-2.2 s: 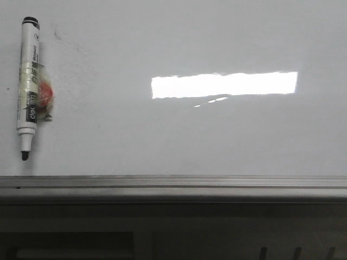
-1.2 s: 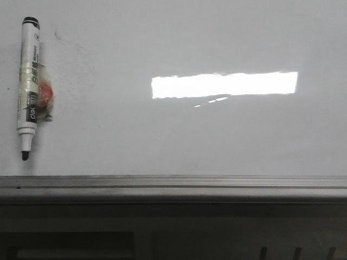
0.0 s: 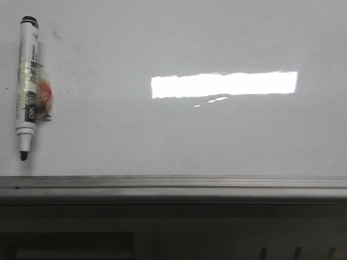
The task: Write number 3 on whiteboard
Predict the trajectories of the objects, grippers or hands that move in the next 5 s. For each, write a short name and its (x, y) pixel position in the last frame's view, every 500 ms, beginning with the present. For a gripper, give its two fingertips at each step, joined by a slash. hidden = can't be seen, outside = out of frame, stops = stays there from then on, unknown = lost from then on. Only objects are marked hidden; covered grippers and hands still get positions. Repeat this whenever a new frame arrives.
whiteboard marker with taped red magnet: (28, 88) (28, 88) (28, 88) (28, 88) (28, 88) (31, 87) (39, 87) (36, 82) (34, 81) (49, 92) (53, 90)
left gripper: outside outside outside outside (52, 116)/(11, 125) (56, 118)/(25, 123) (55, 129)/(38, 132) (37, 139)/(24, 133) (24, 144)/(15, 127) (34, 149)/(27, 124) (30, 143)/(26, 102)
right gripper: outside outside outside outside outside outside outside outside (253, 76)/(287, 80) (100, 66)/(138, 68) (46, 61)/(79, 62)

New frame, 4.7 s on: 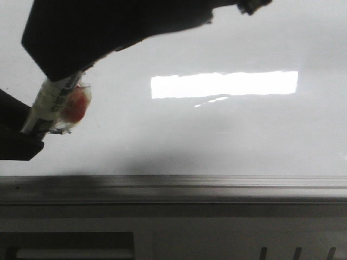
whiteboard marker with taped red magnet: (54, 96) (52, 85) (66, 57) (115, 0) (136, 0) (173, 9) (179, 52) (142, 79) (118, 54) (99, 40) (89, 34)
left gripper: (38, 151)/(31, 122) (25, 139)/(23, 88) (14, 129)/(16, 61) outside outside outside outside outside (30, 97)/(18, 39) (71, 108)/(53, 53) (96, 108)/(82, 71)
right gripper: (39, 62)/(79, 64) (50, 60)/(79, 61) (60, 58)/(79, 58) outside outside outside (198, 36)/(216, 36) (153, 58)/(172, 56) (131, 30)/(153, 29) (114, 14)/(140, 13) (107, 8)/(132, 7)

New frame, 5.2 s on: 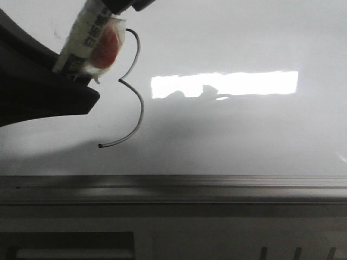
whiteboard marker with taped red magnet: (88, 30) (90, 28) (73, 40) (56, 53) (40, 65) (42, 69) stops
left gripper: (94, 103)/(87, 77) (97, 101)/(89, 75) (88, 103)/(79, 89) (79, 104)/(68, 103) (70, 106)/(57, 116) (79, 91)/(46, 116) (51, 88)/(20, 110) (24, 80)/(0, 107) outside outside outside

